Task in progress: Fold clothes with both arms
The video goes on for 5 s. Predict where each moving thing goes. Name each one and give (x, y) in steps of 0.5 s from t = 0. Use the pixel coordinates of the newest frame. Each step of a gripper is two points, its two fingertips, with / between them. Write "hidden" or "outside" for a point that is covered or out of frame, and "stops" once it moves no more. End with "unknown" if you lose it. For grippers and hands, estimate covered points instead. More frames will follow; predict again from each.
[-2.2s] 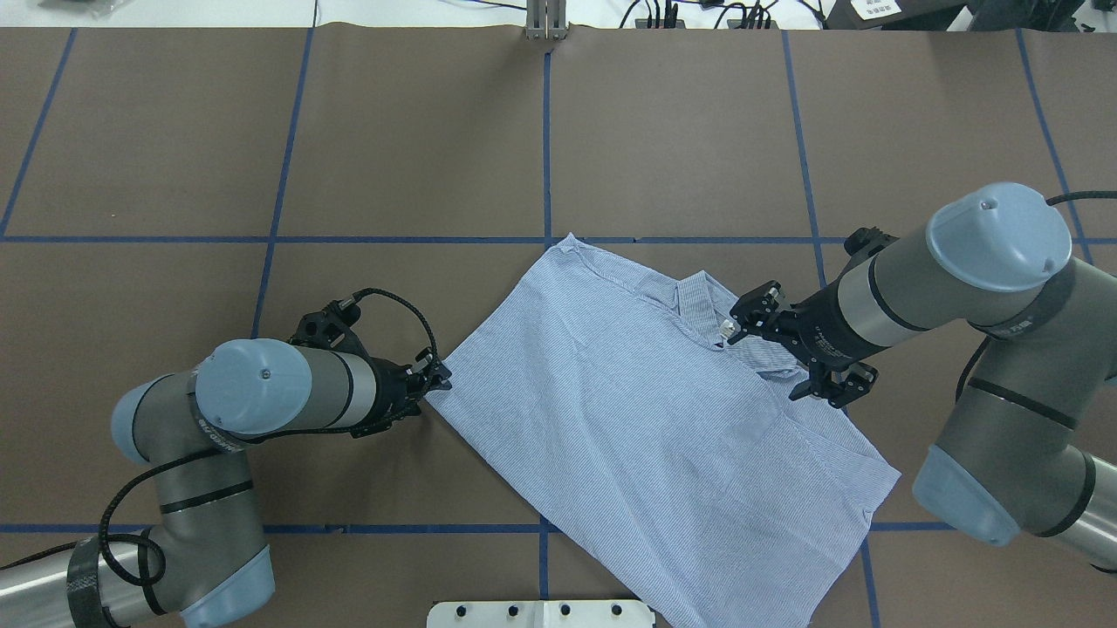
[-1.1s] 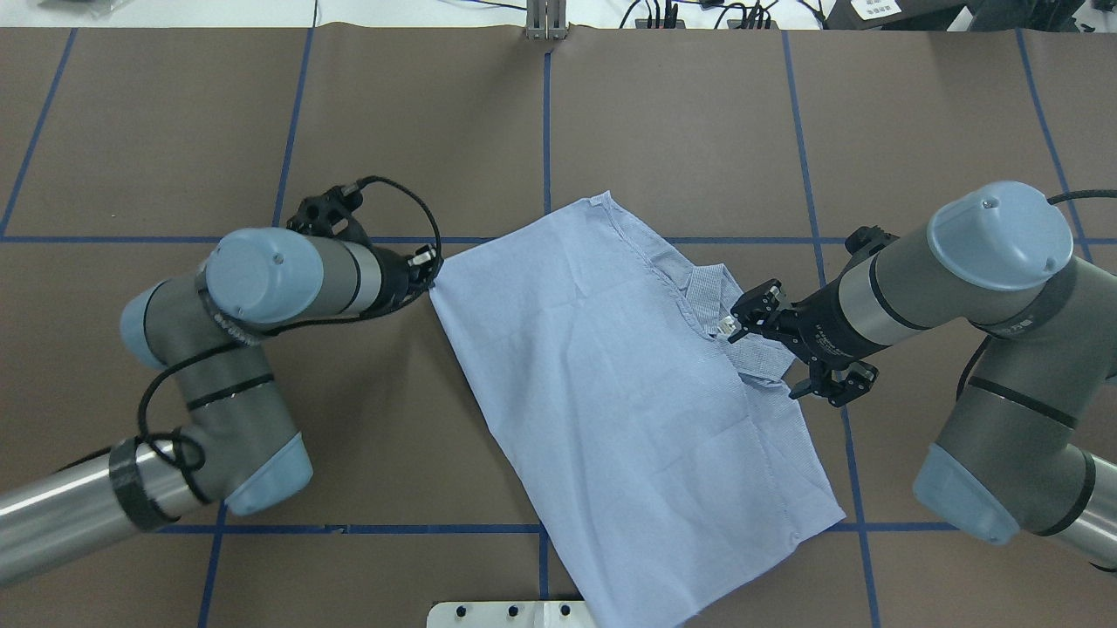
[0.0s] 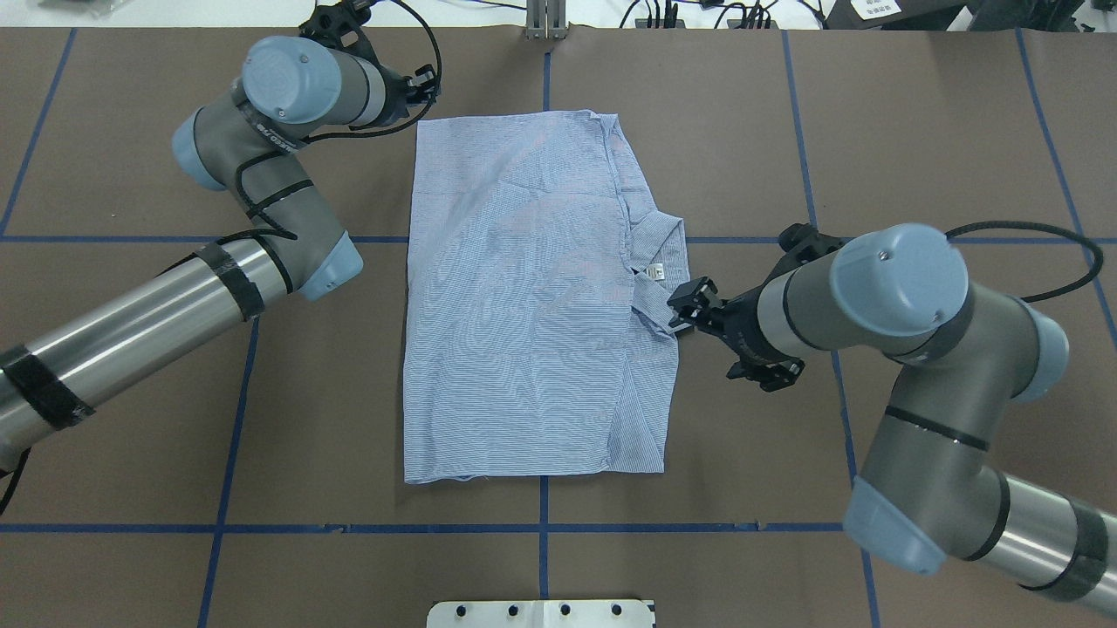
robot's left gripper: (411, 110)/(429, 101) (330, 129)/(379, 101) (318, 133)/(367, 104) stops
robot's right gripper: (679, 323)/(733, 370) (610, 382)/(664, 425) (578, 416)/(628, 458) (580, 416)/(621, 452) (600, 431)/(602, 432) (631, 424)/(631, 424) (657, 420)/(660, 422) (640, 403)/(676, 433) (625, 408)/(668, 462) (624, 403)/(659, 455) (629, 404)/(662, 452)

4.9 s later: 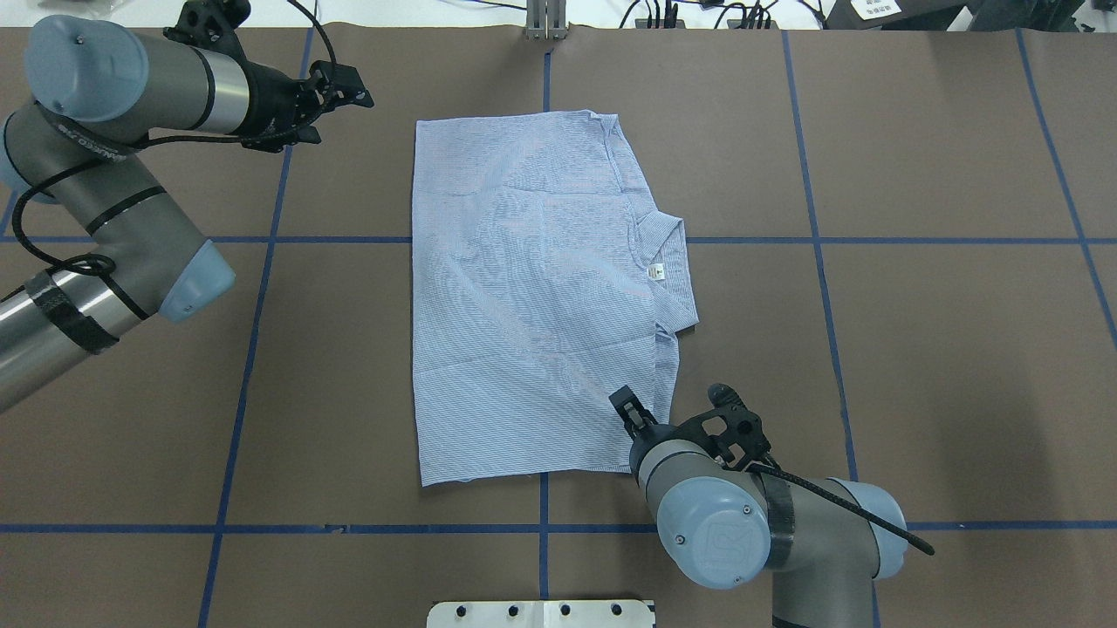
robot's left gripper: (322, 134)/(370, 102) (322, 135)/(370, 102) (321, 135)/(369, 103) (323, 135)/(370, 101) (341, 158)/(386, 118) (359, 206)/(402, 163) stops
robot's right gripper: (629, 403)/(662, 452) (635, 413)/(652, 438) (637, 418)/(637, 418) (631, 416)/(632, 417) (631, 423)/(631, 424) (641, 424)/(649, 434) (627, 417)/(667, 465) (625, 424)/(667, 475) (629, 426)/(663, 470) (632, 429)/(661, 466) (639, 439)/(651, 454)

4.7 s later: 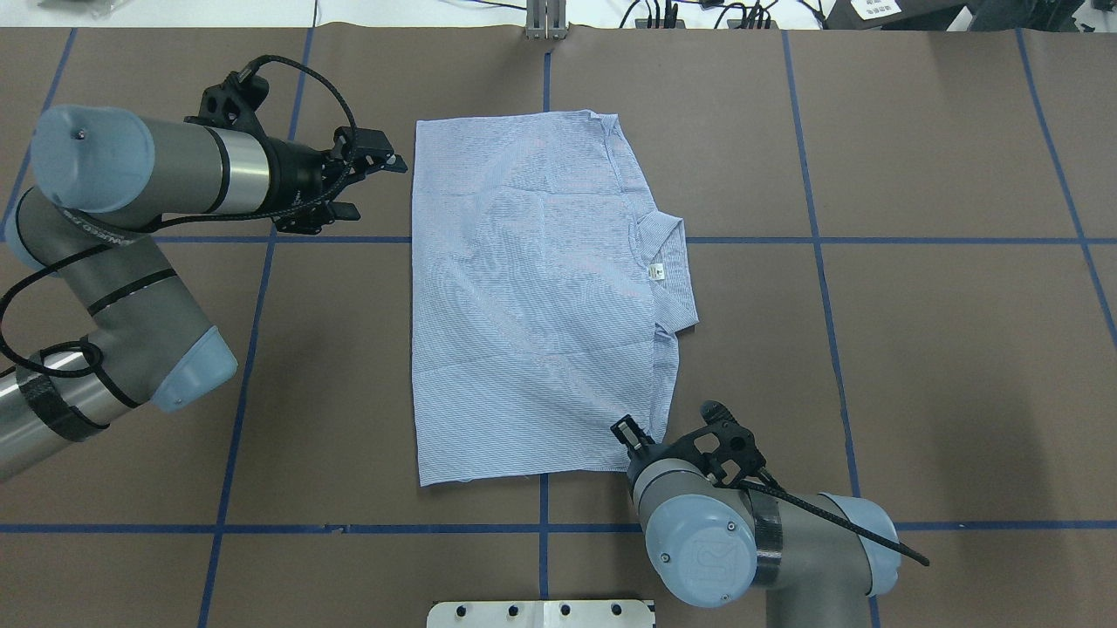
robot's left gripper: (361, 210)/(404, 166) (364, 214)/(406, 170) (380, 278)/(418, 232) (403, 425)/(435, 379) (412, 490)/(446, 448) (408, 496)/(440, 457) (425, 474)/(431, 467) (420, 479)/(421, 478) (418, 482)/(419, 481) (435, 351)/(436, 350) (427, 268)/(428, 267)
robot's right gripper: (636, 434)/(657, 461) (641, 447)/(643, 449) (639, 448)/(641, 450) (637, 448)/(639, 450) (637, 450)/(638, 451) (635, 450)/(637, 451) (636, 449)/(637, 451) (632, 454)/(633, 456) (642, 435)/(643, 437) (635, 304)/(635, 306) (617, 236)/(618, 238)

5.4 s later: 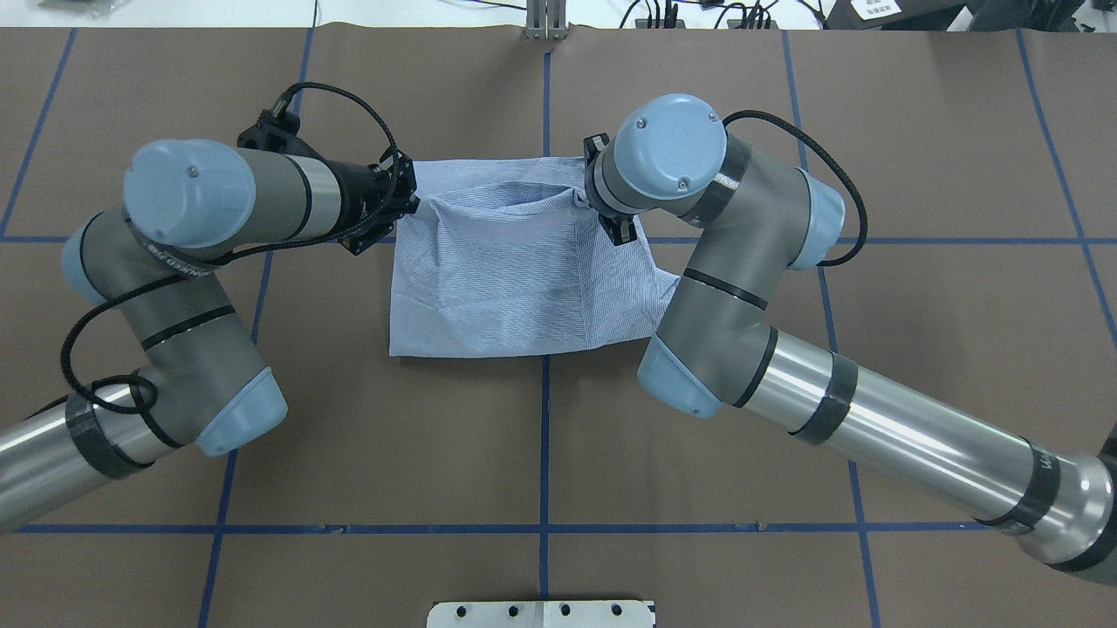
light blue striped shirt: (525, 260) (523, 237) (524, 220) stops
robot's left gripper: (420, 206)/(420, 205) (419, 174)/(420, 174) (427, 155)/(428, 154) (394, 138)/(414, 112) (360, 136)/(401, 96) (265, 165)/(318, 152) (85, 160)/(138, 172) outside/(40, 186) outside outside outside
robot's right gripper: (598, 198)/(598, 200) (594, 170)/(595, 172) (597, 147)/(601, 159) (614, 97)/(630, 136) (638, 73)/(671, 126) (742, 113)/(795, 144) (904, 133)/(964, 143) (1029, 141)/(1093, 141) (1101, 147)/outside outside outside

